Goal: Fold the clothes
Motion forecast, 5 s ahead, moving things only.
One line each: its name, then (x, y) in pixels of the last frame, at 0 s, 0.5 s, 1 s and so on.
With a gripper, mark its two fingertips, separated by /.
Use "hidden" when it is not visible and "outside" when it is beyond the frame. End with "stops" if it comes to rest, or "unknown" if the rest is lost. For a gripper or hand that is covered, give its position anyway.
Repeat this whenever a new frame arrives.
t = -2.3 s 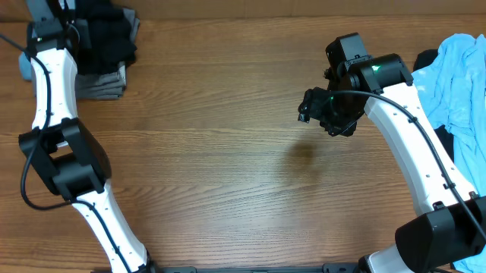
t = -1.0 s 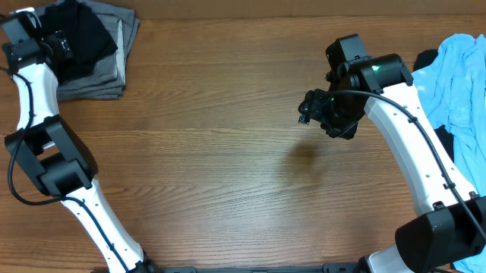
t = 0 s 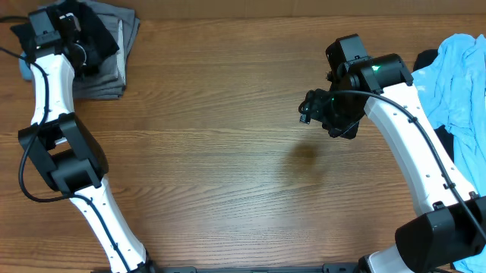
robot's left gripper: (91, 55)/(96, 53) (72, 29)/(107, 12) (127, 67)/(164, 59) (114, 117)/(161, 120) (127, 136)/(167, 131) (136, 140)/(173, 133) (140, 146)/(175, 137) stops
robot's right gripper: (303, 122)/(330, 131) (302, 119)/(328, 128) (296, 140)/(325, 144) (318, 126)/(352, 132) (318, 105)/(365, 116) (318, 105)/(365, 116) (318, 105)/(365, 116) (359, 94)/(406, 115) (464, 117)/outside (456, 137)/outside (365, 138)/(399, 144)

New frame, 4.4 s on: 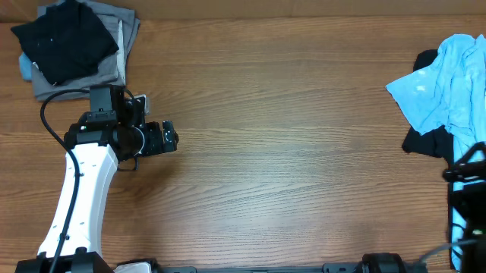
robot's left gripper: (140, 147)/(175, 138) (140, 147)/(175, 138) (140, 147)/(175, 138) (140, 147)/(175, 138) (140, 147)/(175, 138) (141, 151)/(175, 142) (143, 137)/(179, 133) (136, 164)/(174, 162) (132, 159)/(171, 158) (123, 161)/(163, 158) (122, 163)/(162, 158)
robot's right gripper: (475, 144)/outside (376, 133)/(412, 143) (353, 149)/(388, 150) (348, 154)/(385, 153) stops

